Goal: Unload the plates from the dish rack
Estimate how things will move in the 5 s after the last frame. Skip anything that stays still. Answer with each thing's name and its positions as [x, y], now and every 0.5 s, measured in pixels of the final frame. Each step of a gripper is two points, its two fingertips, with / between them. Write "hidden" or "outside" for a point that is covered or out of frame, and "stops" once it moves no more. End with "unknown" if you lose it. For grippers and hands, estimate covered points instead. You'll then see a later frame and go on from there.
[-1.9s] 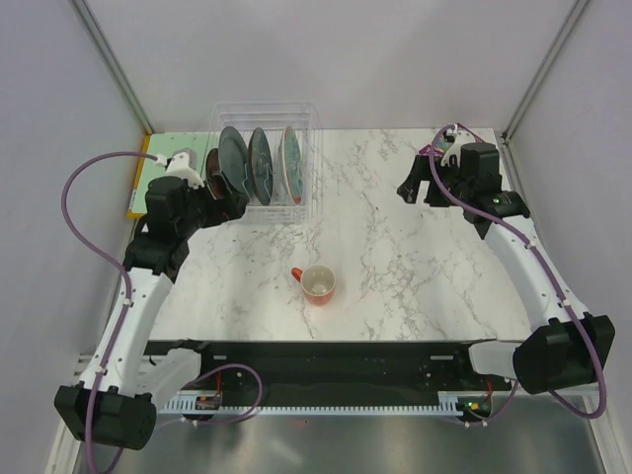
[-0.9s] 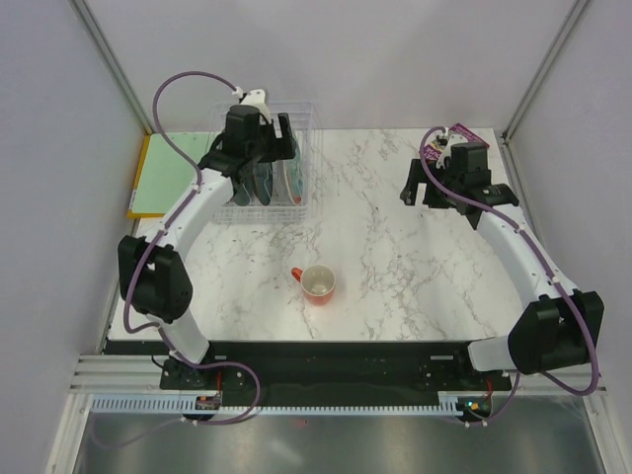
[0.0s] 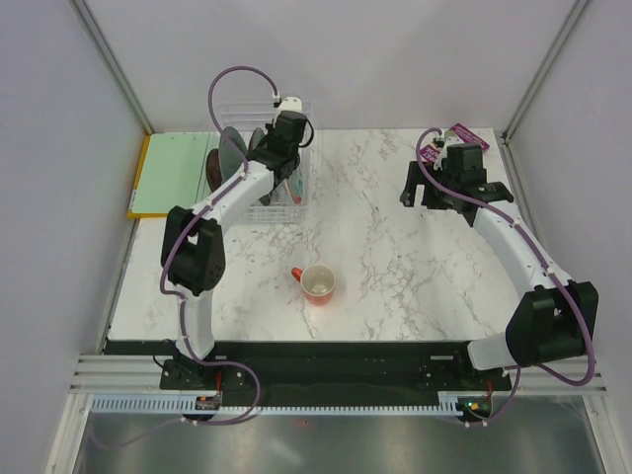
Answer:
red plate with teal flower: [291, 165] hidden hidden [304, 135] [339, 187] [341, 177] [349, 177] [351, 178] [350, 180] [382, 156] [383, 159]
robot's left gripper: [279, 147]/[279, 147] [283, 143]/[283, 143] [287, 128]/[287, 128] [280, 111]/[280, 111] [321, 166]/[322, 166] [317, 158]/[318, 158] [325, 158]/[325, 158] [328, 160]/[328, 160] [324, 166]/[333, 162] [280, 147]/[306, 144] [251, 146]/[280, 144]
robot's right gripper: [402, 198]/[434, 200] [403, 198]/[434, 200] [403, 200]/[434, 201] [395, 182]/[424, 185] [376, 167]/[397, 172] [387, 176]/[404, 187] [381, 171]/[385, 178] [380, 176]/[381, 180] [381, 179]/[381, 179] [415, 153]/[415, 153] [405, 167]/[405, 167]

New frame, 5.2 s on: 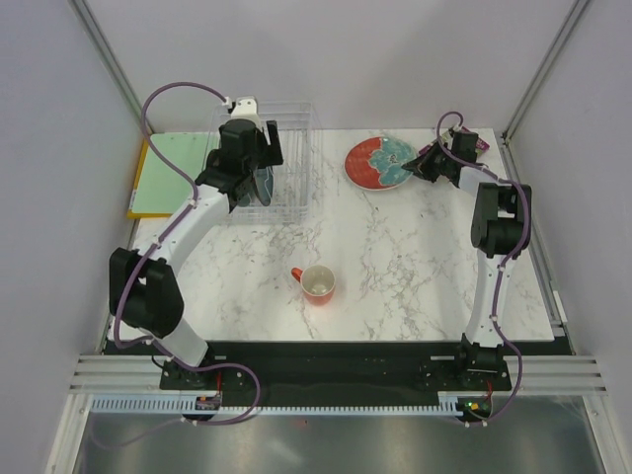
dark blue plate with white sprigs: [261, 166] [261, 166] [261, 166] hidden hidden hidden [338, 176] [346, 182] [343, 182] [345, 175] [361, 170]
robot's left gripper: [248, 149]/[278, 146] [246, 156]/[275, 153] [244, 164]/[266, 162] [255, 156]/[255, 156] [260, 136]/[261, 136] [277, 126]/[278, 126] [318, 180]/[319, 180] [324, 177]/[325, 177] [316, 171]/[317, 171] [323, 172]/[324, 171] [313, 175]/[331, 171]
robot's right gripper: [405, 168]/[405, 168] [401, 175]/[413, 187] [423, 159]/[442, 168] [418, 178]/[439, 186] [418, 179]/[438, 187] [389, 172]/[408, 178] [371, 169]/[386, 174] [369, 176]/[382, 181] [376, 181]/[393, 187] [370, 182]/[380, 188] [375, 178]/[375, 178]

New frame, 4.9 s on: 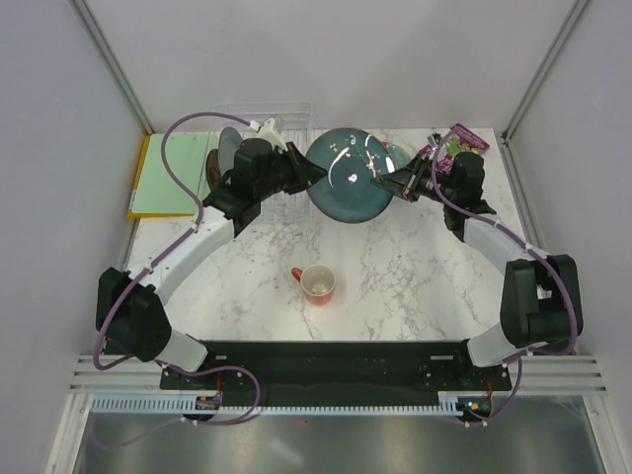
dark blue plate with white sprigs: [350, 175] [394, 155] [387, 161] [381, 164] stops
large grey-green plate: [235, 166] [235, 166] [235, 166] [235, 166] [235, 166] [235, 166] [235, 166] [235, 166] [237, 166] [238, 162] [241, 146]
robot's left gripper: [324, 173]/[326, 172] [275, 162]/[305, 158] [237, 156]/[272, 155] [230, 156]/[267, 155] [230, 158]/[267, 157] [220, 161]/[258, 160] [195, 159]/[229, 156] [214, 157]/[238, 155] [226, 149]/[229, 149] [226, 144]/[229, 144] [221, 126]/[223, 126]
robot's right gripper: [374, 183]/[374, 183] [417, 164]/[417, 164] [407, 171]/[407, 171] [397, 161]/[404, 170] [392, 171]/[409, 179] [413, 170]/[435, 176] [409, 173]/[433, 179] [406, 187]/[428, 192] [407, 194]/[429, 199] [409, 187]/[432, 192] [402, 186]/[423, 191]

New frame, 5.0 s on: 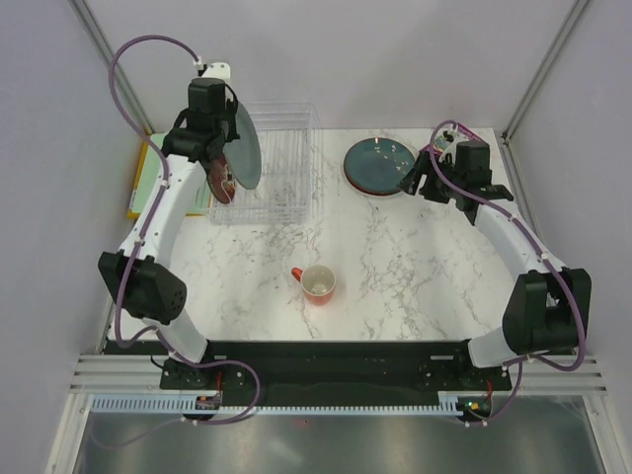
large grey-green plate: [241, 144] [300, 165] [321, 168] [328, 171] [349, 170] [390, 178] [401, 215] [401, 235] [393, 236] stops
robot's left gripper: [224, 124]/[227, 124] [274, 146]/[276, 145] [301, 149]/[302, 149] [300, 153]/[301, 153] [292, 167]/[305, 163] [236, 157]/[264, 153] [208, 168]/[244, 163] [207, 173]/[243, 168] [208, 177]/[244, 172] [209, 183]/[245, 179] [201, 184]/[237, 178]
robot's right gripper: [398, 185]/[419, 190] [374, 179]/[387, 186] [355, 181]/[365, 188] [357, 181]/[357, 181] [379, 172]/[379, 172] [425, 182]/[425, 182] [431, 224]/[431, 224] [428, 242]/[428, 242] [420, 243]/[420, 243] [415, 244]/[420, 251] [429, 236]/[444, 249]

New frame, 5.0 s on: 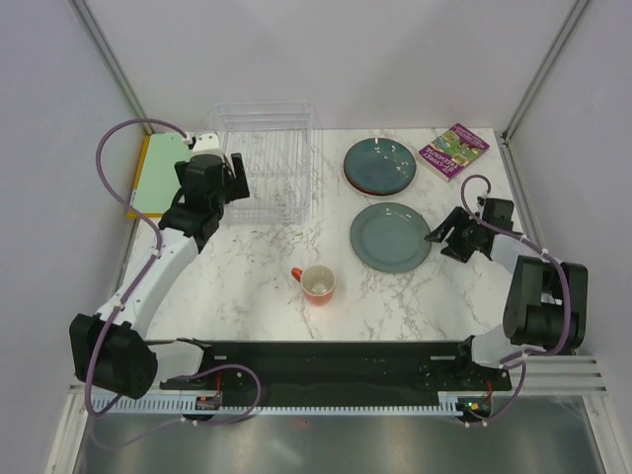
small dark red floral plate: hidden [219, 176] [219, 176] [219, 176] [221, 175] [221, 171] [220, 147] [266, 160] [314, 179] [337, 193] [354, 199]
robot's left gripper: [202, 184]/[238, 178] [199, 169]/[232, 163] [202, 166]/[234, 162] [203, 171]/[224, 167] [211, 169]/[212, 169] [212, 168]/[212, 168] [195, 137]/[195, 137] [254, 173]/[254, 173] [298, 176]/[298, 176] [323, 191]/[323, 191] [313, 201]/[333, 194]
robot's right gripper: [427, 237]/[441, 250] [445, 213]/[465, 225] [442, 218]/[460, 229] [437, 222]/[454, 233] [436, 222]/[453, 232] [435, 221]/[452, 232] [431, 219]/[448, 230] [403, 200]/[421, 207] [370, 200]/[386, 204] [355, 201]/[368, 205] [366, 206]/[366, 206]

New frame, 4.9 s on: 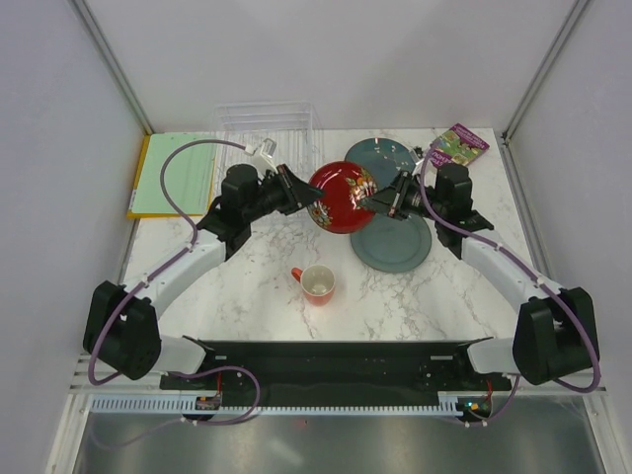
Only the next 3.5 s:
large grey-green plate: [391, 237] [391, 237] [391, 237] [391, 237] [391, 237] [401, 241] [407, 243] [407, 243]
small dark red floral plate: [342, 197] [388, 205] [398, 223] [395, 230] [391, 237] [400, 239] [407, 241] [407, 241]
robot's left gripper: [322, 194]/[325, 193] [281, 203]/[308, 196] [243, 216]/[273, 212] [240, 226]/[270, 221] [240, 234]/[270, 229] [236, 236]/[266, 231] [231, 237]/[263, 233] [217, 228]/[252, 226]
robot's right gripper: [360, 204]/[360, 204] [414, 206]/[414, 206] [415, 234]/[415, 234] [407, 241]/[407, 241] [405, 244]/[411, 248] [404, 233]/[428, 246] [434, 213]/[465, 223] [409, 221]/[445, 221]

